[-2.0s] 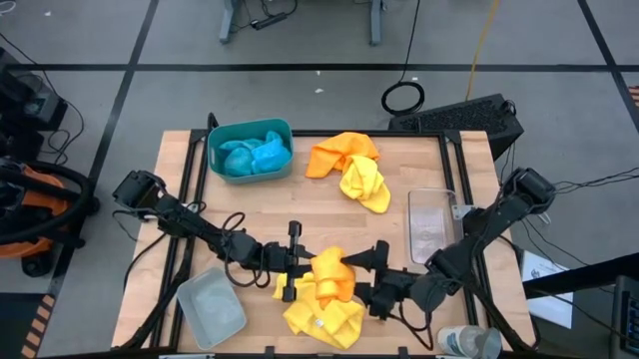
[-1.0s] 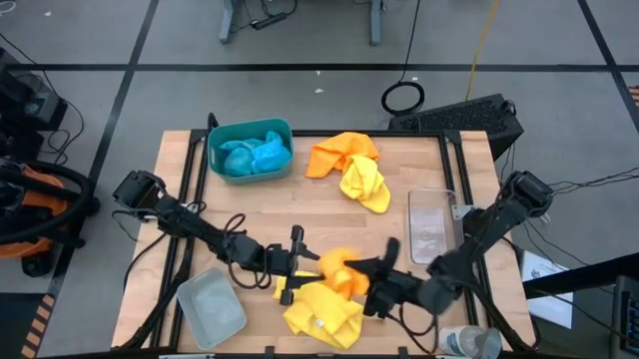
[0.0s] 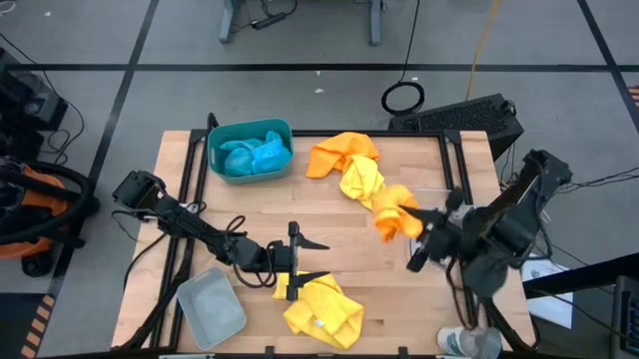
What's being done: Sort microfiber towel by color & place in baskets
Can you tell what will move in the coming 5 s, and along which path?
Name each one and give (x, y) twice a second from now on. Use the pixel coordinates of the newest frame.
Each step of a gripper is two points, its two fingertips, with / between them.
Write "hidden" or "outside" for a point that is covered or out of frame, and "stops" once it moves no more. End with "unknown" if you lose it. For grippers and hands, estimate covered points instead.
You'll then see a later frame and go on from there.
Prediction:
orange microfiber towel: (395, 211) (411, 217) (427, 222) stops
robot's left gripper: (329, 249)/(330, 273) (330, 248)/(330, 272) (330, 247)/(331, 271) (330, 247)/(331, 271) (330, 247)/(331, 271) (331, 244)/(332, 267) (331, 244)/(332, 267) (334, 231)/(336, 253) (336, 205)/(340, 224) (333, 200)/(338, 218) (333, 228)/(335, 248)
robot's right gripper: (400, 208)/(400, 207) (423, 211)/(423, 211) (436, 218)/(436, 218) (433, 221)/(433, 220) (431, 222)/(434, 218) (428, 223)/(436, 214) (424, 221)/(433, 211) (406, 217)/(411, 204) (385, 194)/(390, 182) (360, 167)/(364, 155) (342, 149)/(345, 137)

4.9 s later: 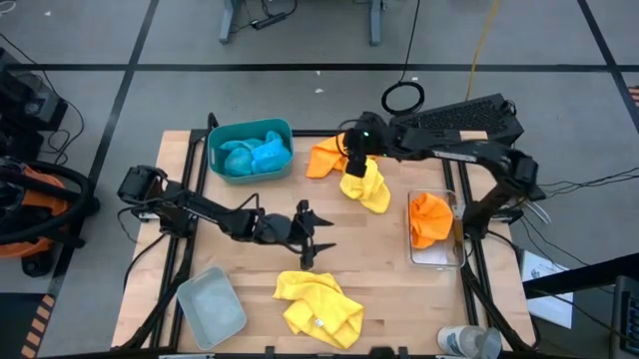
light orange microfiber towel: (340, 154) (340, 157) (340, 155) (340, 153) (353, 186) (354, 221) (355, 230) (355, 229) (353, 219) (354, 210) (351, 215)
robot's left gripper: (334, 224)/(335, 244) (332, 236)/(333, 256) (330, 232)/(333, 252) (329, 228)/(332, 248) (329, 226)/(332, 248) (324, 205)/(331, 229) (334, 208)/(341, 234) (343, 223)/(343, 252) (342, 209)/(345, 235) (343, 209)/(346, 234) (341, 192)/(347, 216)
robot's right gripper: (344, 150)/(347, 138) (346, 154)/(349, 142) (350, 149)/(351, 149) (349, 137)/(349, 137) (365, 165)/(365, 165) (362, 206)/(362, 206) (363, 208)/(363, 208) (363, 206)/(363, 206) (365, 194)/(365, 194) (364, 185)/(364, 185) (362, 190)/(362, 190)

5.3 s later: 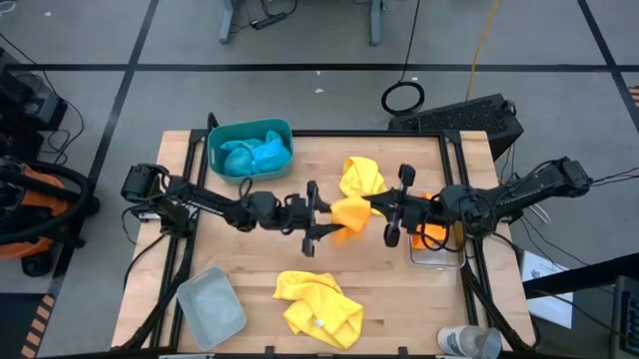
light orange microfiber towel: (349, 218) (350, 223) (351, 216) (352, 231) (352, 231) (363, 232) (374, 232) (371, 236) (371, 230) (371, 224) (367, 223)
robot's left gripper: (346, 211)/(346, 224) (346, 215)/(346, 216) (346, 213)/(346, 213) (344, 228)/(344, 229) (344, 227)/(344, 228) (346, 224)/(345, 229) (346, 231)/(340, 257) (348, 227)/(345, 255) (358, 224)/(358, 248) (357, 221)/(357, 222) (356, 214)/(356, 214)
robot's right gripper: (362, 199)/(362, 199) (366, 225)/(366, 216) (371, 250)/(369, 231) (378, 230)/(380, 204) (355, 239)/(356, 213) (362, 215)/(362, 214) (376, 220)/(376, 220) (371, 223)/(372, 223) (368, 226)/(368, 226) (369, 232)/(371, 224) (371, 248)/(375, 225)

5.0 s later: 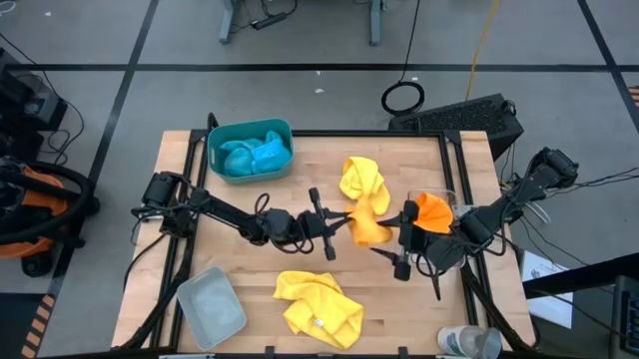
light orange microfiber towel: (367, 223) (365, 218) (391, 217) (416, 216) (428, 221) (430, 229) (430, 235) stops
robot's left gripper: (356, 214)/(356, 214) (355, 213)/(355, 213) (355, 214)/(356, 216) (350, 228)/(352, 243) (349, 231)/(351, 247) (349, 231)/(351, 247) (349, 232)/(350, 247) (349, 232)/(350, 247) (349, 232)/(350, 248) (347, 234)/(348, 249) (344, 238)/(346, 252)
robot's right gripper: (371, 248)/(375, 225) (358, 238)/(366, 211) (361, 227)/(362, 223) (404, 221)/(404, 220) (431, 221)/(432, 220) (434, 237)/(437, 232) (437, 252)/(443, 238) (429, 249)/(430, 246) (426, 255)/(426, 255) (410, 240)/(410, 240) (383, 194)/(383, 194)

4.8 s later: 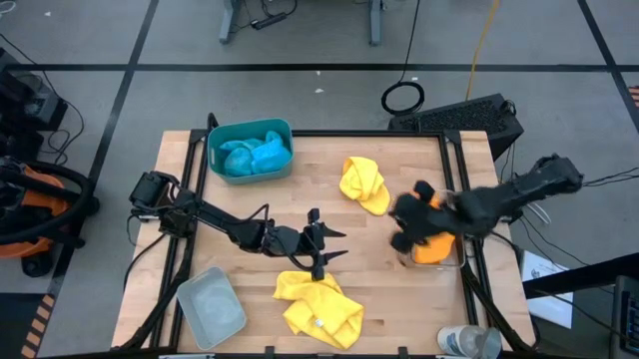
yellow microfiber towel: (364, 183) (364, 183) (357, 182) (350, 183) (347, 193) (349, 216) (345, 221) (343, 222) (347, 223) (350, 223) (352, 224)
robot's left gripper: (346, 236)/(348, 251) (339, 242)/(340, 256) (338, 245)/(339, 260) (338, 245)/(339, 260) (333, 246)/(334, 260) (331, 228)/(334, 242) (321, 214)/(325, 226) (342, 220)/(347, 235) (340, 232)/(344, 246) (343, 227)/(348, 244) (349, 225)/(350, 237)
robot's right gripper: (389, 214)/(389, 214) (370, 192)/(372, 187) (358, 197)/(363, 183) (355, 192)/(355, 191) (354, 196)/(354, 196) (363, 217)/(363, 216) (363, 221)/(363, 220) (354, 227)/(354, 226) (350, 226)/(350, 226) (351, 236)/(351, 235) (349, 233)/(348, 232)

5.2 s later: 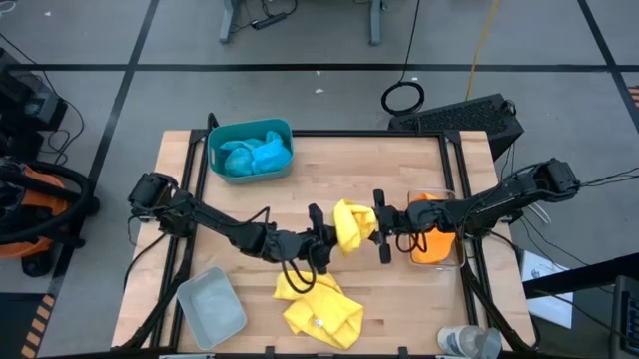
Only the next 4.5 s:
yellow microfiber towel: (353, 224) (333, 228) (279, 264) (233, 301) (213, 308) (208, 300) (207, 305) stops
robot's left gripper: (349, 230)/(349, 231) (331, 234)/(331, 235) (275, 265)/(275, 266) (231, 299)/(231, 300) (210, 303)/(210, 305) (210, 295)/(212, 301) (195, 307)/(198, 316) (203, 295)/(206, 304) (211, 282)/(214, 291) (214, 281)/(217, 290)
robot's right gripper: (348, 233)/(348, 227) (352, 232)/(353, 211) stops

